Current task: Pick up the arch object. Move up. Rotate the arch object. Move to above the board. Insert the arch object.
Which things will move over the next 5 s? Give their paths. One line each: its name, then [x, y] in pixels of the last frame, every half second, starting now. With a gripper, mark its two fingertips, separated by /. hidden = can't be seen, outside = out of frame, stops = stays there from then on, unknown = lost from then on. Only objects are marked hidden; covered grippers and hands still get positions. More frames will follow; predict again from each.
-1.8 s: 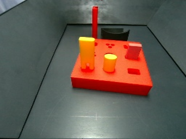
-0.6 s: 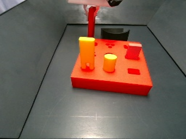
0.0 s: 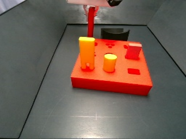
red arch-shaped peg: [91, 25] [91, 25] [90, 16] [85, 7] [81, 4] [81, 10] [82, 20] [83, 26] stops
gripper: [95, 22]/[87, 21] [95, 21]/[88, 21] [96, 10]/[87, 9] outside outside [86, 2]/[77, 1] [86, 16]/[78, 16] [92, 19]/[74, 19] [92, 5]/[72, 5] [91, 1]/[72, 0] [90, 2]/outside

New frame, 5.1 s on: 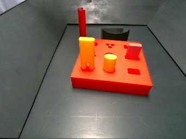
red arch-shaped peg: [83, 26] [83, 26] [83, 26] [83, 26] [83, 26] [83, 26] [80, 13] [78, 5] hidden hidden hidden
gripper: [89, 2]/outside [87, 3]/outside [83, 3]/outside [81, 4]/outside [81, 18]/[82, 11] [82, 20]/[82, 17] [79, 6]/[79, 4] outside outside outside outside

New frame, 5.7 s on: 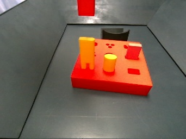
red arch-shaped peg: [86, 2] [85, 3] [88, 4] [98, 4] [110, 5] [120, 8] [128, 13] [134, 17] [138, 22] [136, 28] [134, 34]
gripper: outside outside outside outside outside outside [138, 2]/[125, 1] [143, 10]/[131, 8] [147, 16]/[135, 15] [144, 22]/[132, 20] [142, 27]/[131, 25]

